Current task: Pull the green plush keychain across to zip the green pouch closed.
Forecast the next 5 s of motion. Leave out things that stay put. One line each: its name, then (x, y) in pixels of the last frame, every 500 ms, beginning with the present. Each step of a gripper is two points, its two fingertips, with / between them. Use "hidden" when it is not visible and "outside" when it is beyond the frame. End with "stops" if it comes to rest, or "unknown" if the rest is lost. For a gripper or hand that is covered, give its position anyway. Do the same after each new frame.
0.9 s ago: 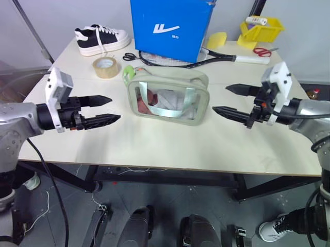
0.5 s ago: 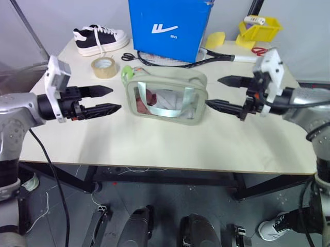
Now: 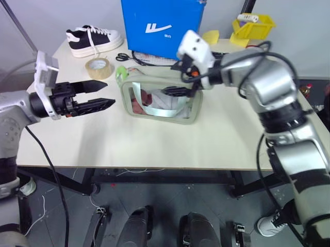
green pouch with clear window: (162, 96) (162, 97) (165, 113) stops
green plush ring keychain: (121, 75) (121, 75) (118, 96) (118, 100) (119, 99) (120, 97) (120, 96) (147, 94) (152, 91) stops
left gripper: (108, 84)/(116, 101) (107, 92)/(116, 108) (108, 90)/(117, 105) (103, 89)/(113, 104) (105, 92)/(113, 103) (112, 93)/(117, 99) (117, 93)/(118, 95) (140, 84)/(147, 91) (117, 75)/(129, 89) (120, 101)/(128, 113) (125, 110)/(129, 114)
right gripper: (170, 68)/(160, 91) (158, 82)/(155, 87) (161, 101)/(158, 108) (180, 92)/(176, 115) (189, 99)/(185, 120) (189, 103)/(186, 116) (189, 107)/(187, 112) (187, 107)/(184, 112) (187, 105)/(184, 111) (187, 105)/(184, 111) (186, 100)/(182, 117)

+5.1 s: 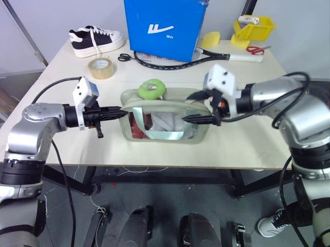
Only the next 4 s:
green plush ring keychain: (152, 90) (153, 89) (155, 88) (157, 89) (161, 84) (188, 81) (238, 98) (225, 122) (213, 125)
right gripper: (186, 98)/(181, 119) (166, 82)/(159, 104) (156, 69)/(147, 90) (161, 66)/(151, 81) (164, 75)/(162, 79) (194, 73)/(192, 78) (245, 94)/(243, 97) (229, 119)/(227, 122) (227, 108)/(215, 120)

